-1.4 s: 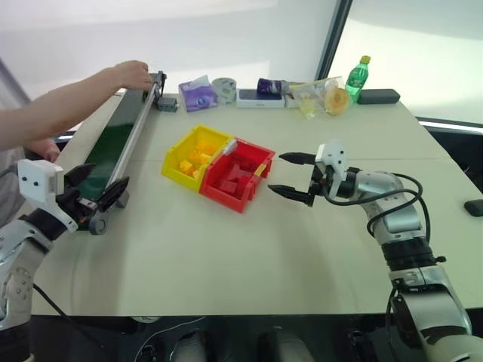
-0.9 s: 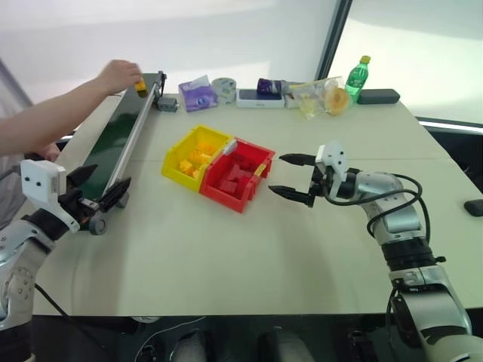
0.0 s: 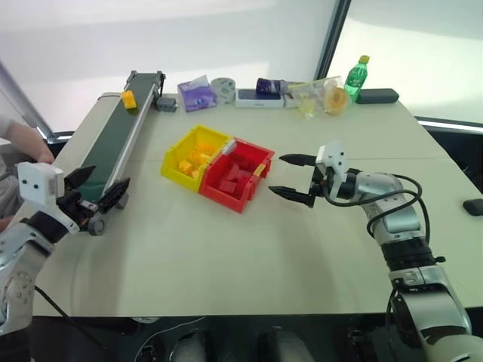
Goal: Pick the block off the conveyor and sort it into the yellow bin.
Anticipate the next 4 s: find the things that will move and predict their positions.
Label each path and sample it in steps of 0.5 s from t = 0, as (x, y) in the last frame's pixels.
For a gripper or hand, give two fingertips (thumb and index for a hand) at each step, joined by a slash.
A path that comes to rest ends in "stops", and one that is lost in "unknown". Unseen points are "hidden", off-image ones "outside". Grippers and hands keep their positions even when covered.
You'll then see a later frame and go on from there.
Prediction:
yellow toy block: (128, 100) (125, 111) (118, 123) (110, 137) (100, 153) (89, 173) (102, 148) (189, 141) (189, 155)
left gripper: (96, 166)/(130, 178) (45, 201)/(89, 203) (29, 203)/(75, 202) (29, 189)/(74, 188) (57, 164)/(95, 163) (73, 170)/(107, 168) (88, 139)/(115, 137) (186, 129)/(205, 129) (171, 127)/(203, 127)
hand on the left: (42, 164)/(50, 165) (38, 176)/(42, 180) (31, 181)/(37, 183) (29, 180)/(35, 182) outside (27, 182)/(33, 183) (31, 176)/(37, 177) (23, 180)/(32, 180) (26, 169)/(35, 178)

